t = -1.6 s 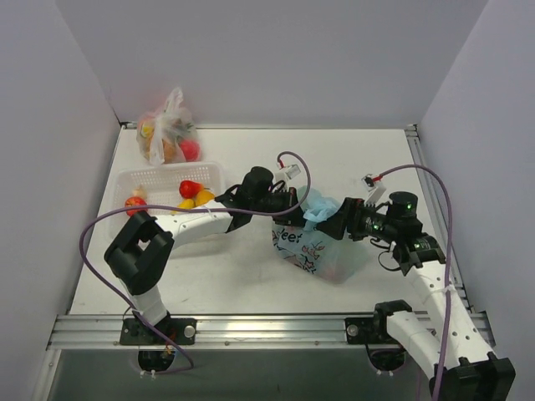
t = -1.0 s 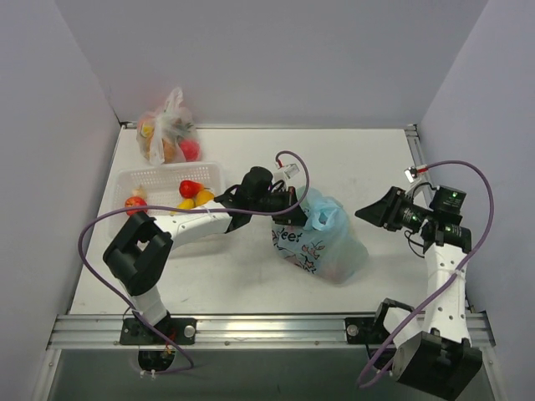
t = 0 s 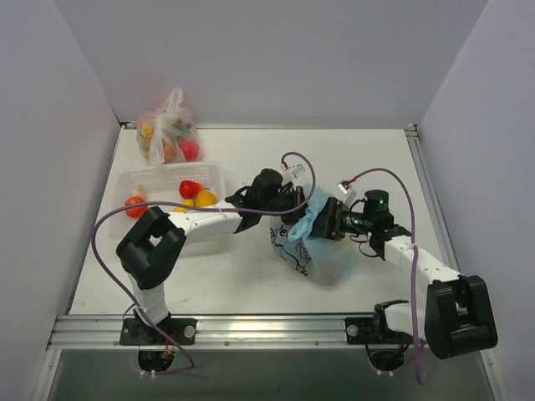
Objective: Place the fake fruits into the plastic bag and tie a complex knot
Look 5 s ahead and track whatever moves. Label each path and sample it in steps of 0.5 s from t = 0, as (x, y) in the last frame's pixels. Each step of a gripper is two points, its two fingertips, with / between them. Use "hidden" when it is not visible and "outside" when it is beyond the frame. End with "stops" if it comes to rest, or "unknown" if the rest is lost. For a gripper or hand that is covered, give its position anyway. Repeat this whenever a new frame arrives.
robot's left gripper: (319, 223)/(319, 223) (320, 211)/(320, 211) (323, 216)/(323, 216) (322, 218)/(322, 218) (323, 220)/(323, 220) (329, 219)/(329, 219) (331, 215)/(331, 215) (329, 221)/(329, 221) (331, 228)/(331, 228) (334, 224)/(334, 224) (335, 228)/(337, 225)
robot's right gripper: (300, 229)/(309, 232) (287, 218)/(293, 223) (317, 219)/(326, 220) (333, 205)/(337, 207) (314, 221)/(322, 222) (300, 222)/(309, 224) (294, 217)/(300, 218) (298, 219)/(307, 217) (327, 222)/(334, 225) (332, 225)/(334, 229) (331, 216)/(333, 221)

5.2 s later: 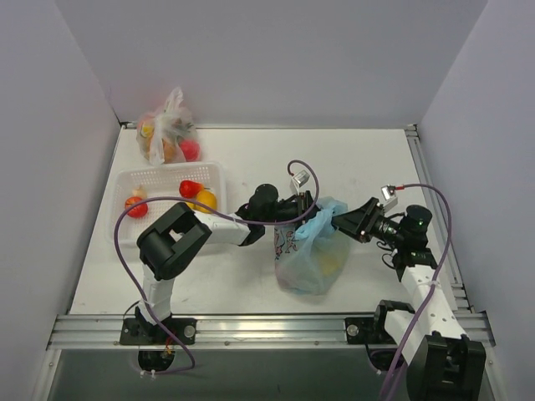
robot's left gripper: (334, 228)/(337, 226) (333, 227)/(336, 224) (334, 227)/(335, 224) (329, 228)/(331, 225) (333, 227)/(333, 227) (333, 225)/(333, 225) (301, 213)/(303, 211) (258, 198)/(264, 212) (281, 226)/(279, 251) (297, 220)/(295, 244) (307, 223)/(304, 244)
robot's right gripper: (331, 219)/(334, 224) (335, 224)/(337, 228) (335, 223)/(336, 224) (336, 225)/(337, 226) (335, 226)/(336, 227) (332, 224)/(333, 225) (336, 221)/(337, 222) (336, 228)/(337, 228) stops

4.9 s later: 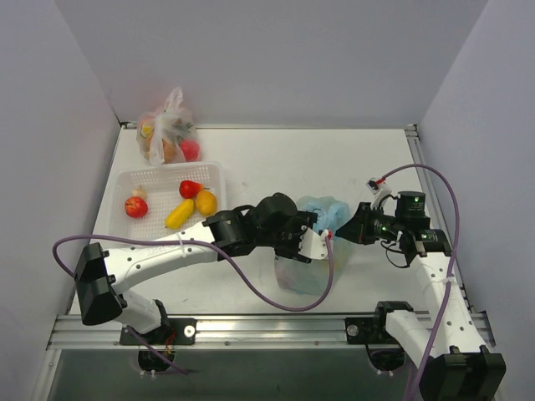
light blue plastic bag of fake fruit: (311, 246) (313, 246) (314, 248) (314, 250) (313, 250) (311, 250) (310, 246) (307, 225) (305, 233) stops
robot's left gripper: (307, 222)/(304, 245) (298, 229)/(298, 229) (281, 229)/(281, 229) (284, 233)/(284, 233) (284, 233)/(284, 233) (284, 232)/(284, 232) (269, 213)/(269, 213) (253, 192)/(253, 192) (242, 210)/(242, 210) (235, 208)/(238, 215) (248, 211)/(249, 234)
robot's right gripper: (336, 232)/(338, 232) (346, 229)/(348, 229) (358, 223)/(359, 222) (349, 229)/(356, 217) (337, 242)/(342, 229) (326, 245)/(334, 227) (336, 225)/(337, 223) (349, 201)/(350, 199) (358, 221)/(359, 219) (361, 232)/(370, 215) (348, 239)/(358, 211)

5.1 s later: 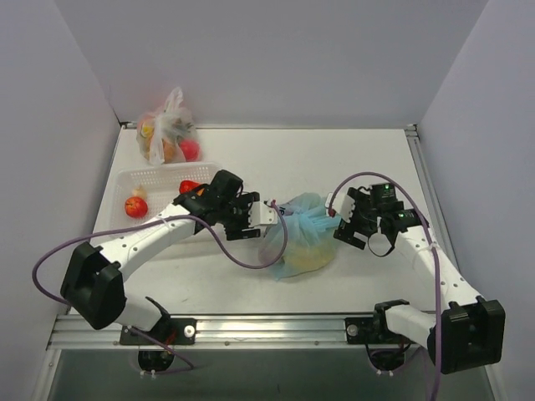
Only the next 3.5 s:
light blue plastic bag of fake fruit: (303, 235) (304, 234) (299, 213) (280, 188) (261, 162) (257, 156) stops
robot's left gripper: (249, 212)/(249, 234) (251, 211)/(251, 211) (248, 195)/(248, 195) (241, 143)/(241, 143) (211, 119)/(213, 121) (205, 130)/(226, 141) (194, 139)/(218, 150) (193, 218)/(216, 230)
robot's right gripper: (347, 237)/(356, 209) (349, 214)/(349, 212) (357, 209)/(358, 207) (343, 152)/(345, 151) (297, 144)/(302, 140) (296, 152)/(316, 137) (338, 162)/(368, 157) (328, 246)/(355, 242)

